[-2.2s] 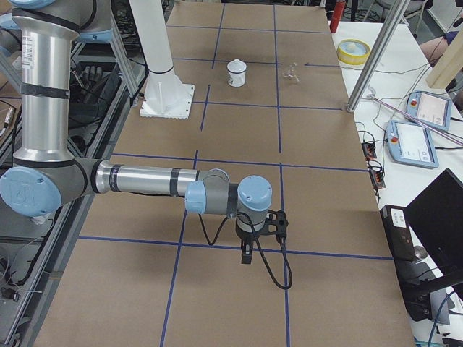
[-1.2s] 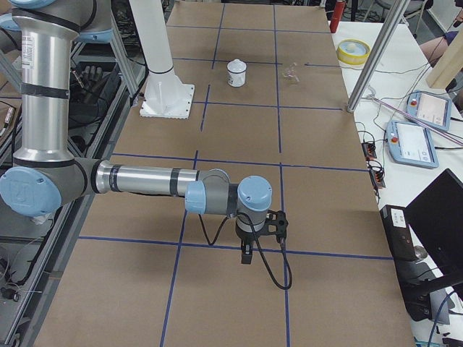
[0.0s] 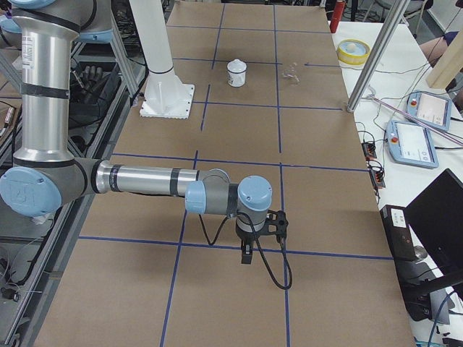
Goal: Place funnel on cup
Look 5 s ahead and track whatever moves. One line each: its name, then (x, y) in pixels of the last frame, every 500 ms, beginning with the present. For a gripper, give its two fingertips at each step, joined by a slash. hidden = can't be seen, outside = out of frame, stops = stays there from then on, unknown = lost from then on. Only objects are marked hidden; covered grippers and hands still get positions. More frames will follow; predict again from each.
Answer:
white lid with knob: (237, 66) (237, 66) (237, 66) (237, 66) (237, 66) (237, 66) (237, 65) (238, 64) (239, 62) (241, 51) (234, 47)
robot's left gripper: (264, 2)/(264, 8) (262, 21)/(264, 26) (251, 43)/(257, 48) (240, 55)/(246, 62) (234, 57)/(240, 65) (235, 58)/(239, 66) (235, 60)/(240, 67) (236, 61)/(240, 67) (237, 61)/(239, 64) (241, 47)/(244, 49) (234, 42)/(236, 44)

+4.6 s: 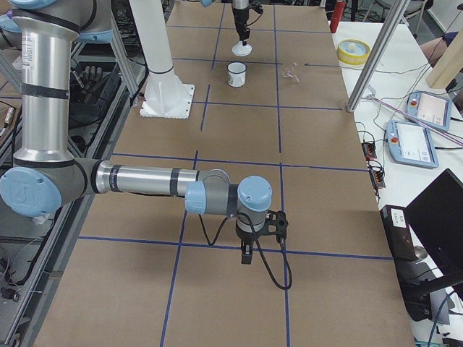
white lid with knob: (242, 49) (232, 47) (228, 54) (227, 62) stops
robot's left gripper: (241, 46)/(243, 48) (232, 42)/(234, 45) (228, 51)/(229, 54) (227, 59)/(229, 62) (228, 61)/(229, 64) (227, 58)/(231, 64) (241, 53)/(248, 59) (264, 55)/(273, 56) (277, 57)/(287, 54) (285, 60)/(295, 54) (290, 65)/(300, 59)

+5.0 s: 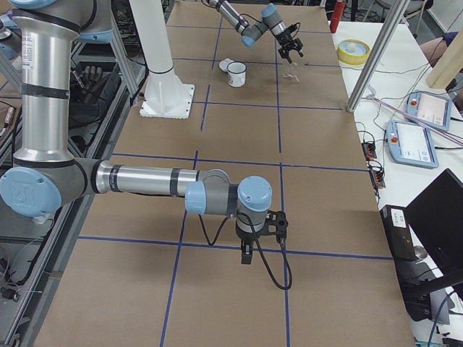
clear glass funnel: (291, 72) (291, 72) (291, 72) (293, 69) (296, 63) (282, 55) (261, 52) (239, 50) (236, 56) (235, 59) (234, 62)
robot's left gripper: (290, 65)/(300, 59) (292, 67)/(301, 62) (295, 68)/(300, 65) (296, 68)/(297, 67) (300, 60)/(301, 59) (290, 53)/(290, 52) (268, 44)/(269, 44) (248, 54)/(249, 55) (244, 61)/(244, 62) (242, 67)/(242, 67) (242, 68)/(242, 69)

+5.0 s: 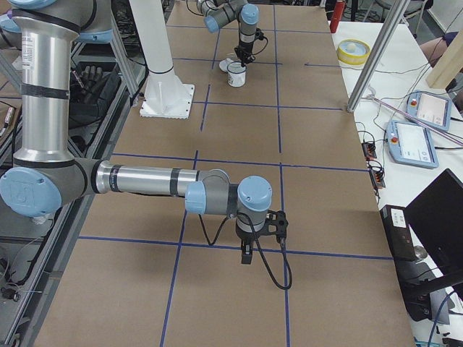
robot's left gripper: (242, 68)/(242, 69) (244, 68)/(244, 68) (243, 70)/(244, 70) (243, 71)/(243, 71) (243, 72)/(244, 72) (243, 70)/(247, 73) (241, 56)/(250, 64) (248, 33)/(253, 42) (261, 12)/(262, 20) outside/(264, 2) outside

